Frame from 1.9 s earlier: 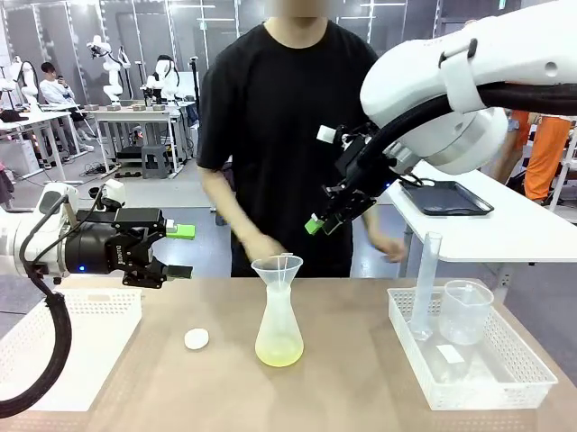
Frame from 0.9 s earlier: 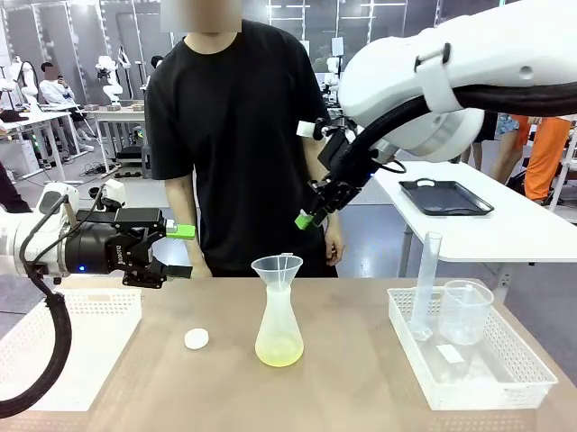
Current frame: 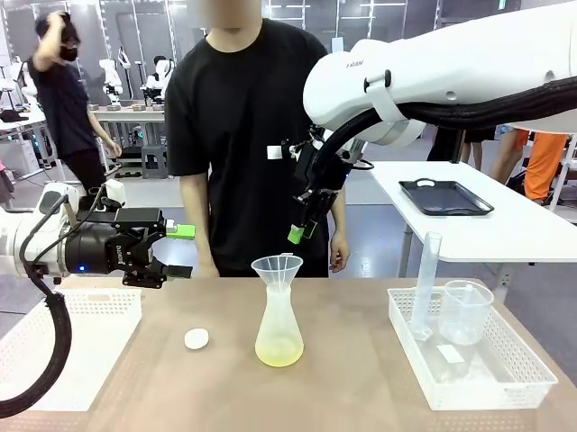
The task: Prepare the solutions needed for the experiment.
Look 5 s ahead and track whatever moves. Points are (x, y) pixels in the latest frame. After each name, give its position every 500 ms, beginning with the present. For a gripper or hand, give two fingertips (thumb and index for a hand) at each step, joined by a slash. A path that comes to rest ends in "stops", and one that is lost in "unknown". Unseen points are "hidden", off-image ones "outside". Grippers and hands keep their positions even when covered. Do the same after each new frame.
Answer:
clear plastic funnel: (278, 273) (278, 273) (278, 273) (277, 272) (276, 272) (276, 272) (277, 271) (279, 271) (278, 269) (275, 261) (278, 250)
hand on the right: (333, 265)/(333, 272) (339, 273)/(344, 278) stops
robot's right gripper: (305, 235)/(293, 240) (305, 242)/(294, 247) (304, 253)/(293, 258) (302, 265)/(291, 269) (297, 273)/(286, 278) (294, 274)/(283, 278) (293, 274)/(286, 276) (290, 274)/(289, 274) (288, 273)/(287, 273) (286, 263)/(285, 263) (290, 249)/(289, 249)

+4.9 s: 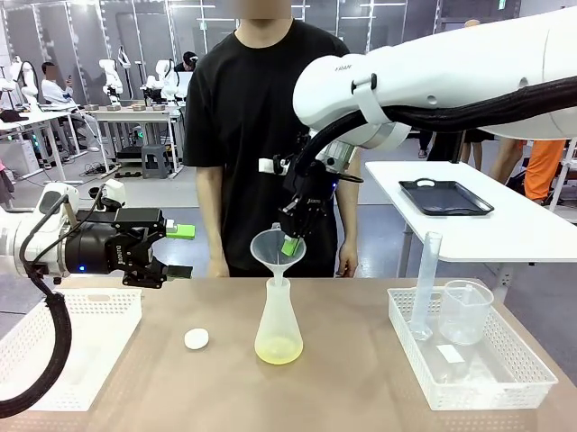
clear plastic funnel: (278, 252) (281, 240) (288, 229) (329, 224) (384, 231) (403, 235) (435, 243) (479, 261) (483, 293) (487, 326) (483, 330)
conical flask with yellow liquid: (279, 325) (279, 327) (279, 328) (279, 328) (279, 328) (279, 328) (277, 322) (274, 314) (266, 311) (259, 308) (257, 307)
white screw cap: (197, 338) (197, 338) (197, 338) (197, 338) (197, 338) (197, 338) (197, 338) (197, 338) (197, 338) (197, 338) (214, 287)
hand on the left: (228, 279)/(222, 289) (228, 279)/(222, 289) (228, 279)/(221, 289) (227, 278)/(221, 288) (238, 261)/(232, 271) (268, 268)/(251, 285) (280, 275)/(265, 299) (270, 273)/(267, 298) (243, 296)/(238, 318) (215, 319)/(208, 339) (225, 274)/(212, 290)
hand on the right: (341, 274)/(346, 278) (340, 274)/(346, 278) (340, 274)/(345, 278) (339, 274)/(345, 278) (340, 272)/(344, 277) (341, 267)/(342, 274) (341, 264)/(341, 271) (337, 263)/(337, 270) (313, 262)/(316, 272) (290, 261)/(295, 274) (267, 265)/(264, 287)
robot's right gripper: (288, 253)/(288, 253) (294, 239)/(293, 239) (294, 226)/(293, 226) (332, 222)/(332, 222) (403, 229)/(402, 229) (415, 233)/(414, 233) (449, 230)/(448, 230) (495, 263)/(494, 263) (506, 299)/(505, 299) (498, 323)/(496, 323) (496, 320)/(489, 319)

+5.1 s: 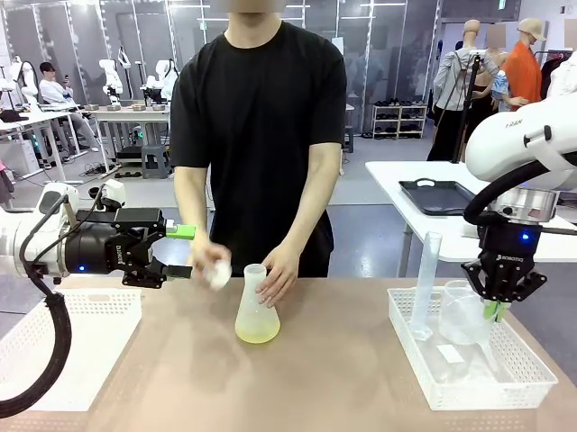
clear plastic funnel: (482, 329) (473, 363) (471, 370) stops
conical flask with yellow liquid: (257, 307) (266, 278) (268, 270) (269, 270) (269, 267) (268, 266) (265, 276) (257, 299) (250, 322) stops
white screw cap: (218, 274) (255, 241) (264, 232) (263, 233) (263, 231) (262, 230) (259, 240) (254, 262) (249, 283) stops
hand on the left: (229, 261)/(215, 277) (256, 234)/(251, 247) (269, 226)/(265, 236) (272, 227)/(264, 238) (269, 223)/(259, 234) (267, 216)/(259, 228) (265, 223)/(259, 236) (262, 250)/(255, 263) (259, 276)/(250, 291) (252, 255)/(245, 265) (263, 254)/(258, 261)
hand on the right: (262, 266)/(257, 291) (271, 238)/(263, 258) (275, 229)/(266, 249) (275, 230)/(265, 250) (274, 227)/(265, 247) (273, 226)/(265, 245) (284, 232)/(277, 248) (311, 242)/(307, 254) (337, 253)/(337, 259) (329, 256)/(327, 262) (332, 251)/(331, 257)
robot's right gripper: (498, 321)/(485, 319) (500, 318)/(484, 315) (500, 318)/(484, 315) (500, 318)/(484, 315) (499, 317)/(483, 314) (509, 280)/(493, 271) (482, 257)/(463, 227) (461, 267)/(444, 224) (443, 269)/(433, 225) stops

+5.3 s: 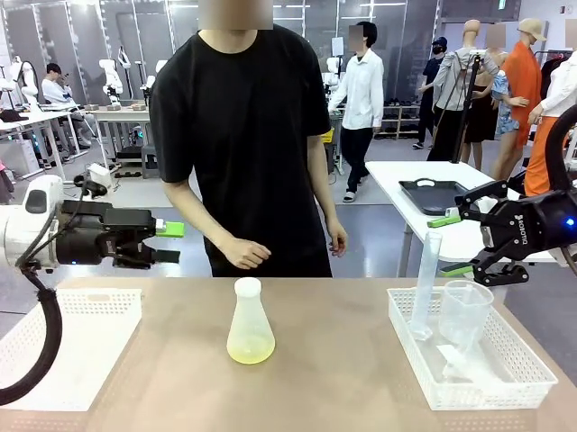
clear plastic funnel: (471, 370) (471, 370) (471, 370) (467, 365) (458, 342) (431, 260) (412, 197) (430, 191) (445, 194) stops
white perforated basket: (471, 349) (471, 349) (471, 349) (467, 346) (457, 326) (426, 252) (405, 193) (425, 186) (443, 188) stops
clear graduated cylinder: (426, 287) (426, 287) (426, 287) (424, 284) (418, 269) (399, 210) (388, 164) (408, 161) (427, 166) (433, 169) (434, 169)
clear plastic beaker: (465, 312) (465, 312) (465, 312) (464, 310) (457, 293) (430, 229) (410, 180) (428, 175) (446, 179) (451, 182) (452, 184)
hand on the left: (270, 253)/(266, 258) (317, 260)/(319, 268) (410, 317)/(414, 331) (445, 343)/(454, 363) (451, 338)/(463, 359) (418, 258)/(425, 271) (401, 195)/(406, 204) (429, 184)/(433, 192) (449, 187)/(451, 196) (450, 200)/(454, 212) (445, 219)/(453, 235)
hand on the right: (334, 248)/(333, 254) (360, 244)/(356, 249) (393, 259)/(398, 274) (405, 270)/(412, 283) (408, 265)/(417, 275) (390, 211)/(401, 219) (376, 168)/(384, 172) (395, 165)/(403, 168) (415, 168)/(422, 171) (413, 173)/(420, 176) (399, 180)/(408, 181)
robot's left gripper: (184, 233)/(181, 257) (169, 246)/(163, 239) (169, 246)/(161, 235) (172, 252)/(164, 240) (179, 297)/(180, 267) (179, 303)/(182, 271) (187, 306)/(192, 276) (208, 306)/(213, 277) (213, 299)/(220, 269) (222, 303)/(231, 274) (235, 303)/(243, 276)

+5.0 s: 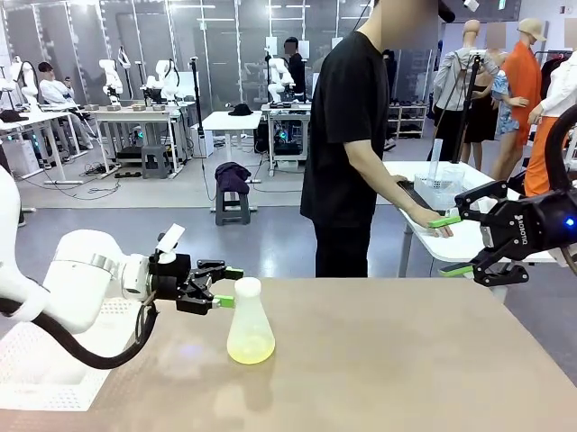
conical flask with yellow liquid: (250, 325) (250, 325) (250, 325) (250, 325) (250, 325) (250, 322) (246, 322) (241, 319) (225, 286) (171, 257) (98, 267)
white screw cap: (248, 287) (248, 287) (248, 287) (248, 287) (248, 287) (245, 283) (242, 283) (237, 280) (223, 246) (167, 215) (87, 226)
hand on the left: (445, 219)/(453, 235) (445, 219)/(453, 235) (445, 219)/(453, 235) (444, 219)/(453, 234) (449, 220)/(461, 229) (453, 222)/(468, 233) stops
robot's left gripper: (235, 303)/(243, 276) (241, 307)/(249, 282) (250, 312)/(259, 288) (262, 311)/(271, 289) (268, 308)/(274, 293) (269, 301)/(271, 297) (266, 299)/(267, 296) (260, 295)/(263, 289) (247, 264)/(249, 258) (192, 234)/(195, 228) (109, 241)/(111, 235)

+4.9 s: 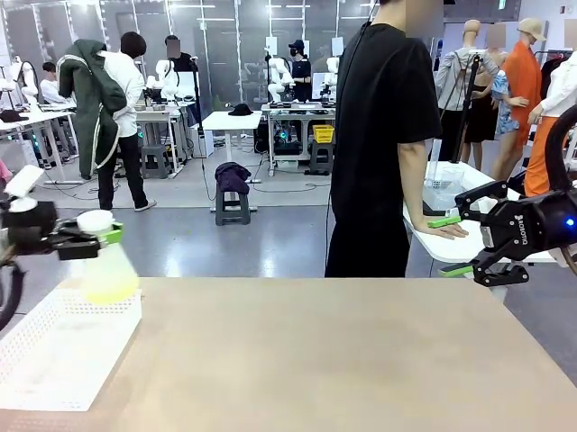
conical flask with yellow liquid: (105, 262) (69, 285) (59, 296) (60, 306) (64, 317) (69, 325) (72, 328) stops
white screw cap: (96, 221) (54, 245) (44, 256) (45, 266) (50, 276) (56, 285) (60, 290) stops
robot's left gripper: (124, 237)/(126, 231) (83, 256)/(84, 250) (77, 267)/(78, 261) (77, 278)/(78, 272) (80, 285)/(81, 279) (87, 295)/(89, 290) (85, 307)/(90, 292) (74, 316)/(84, 292) stops

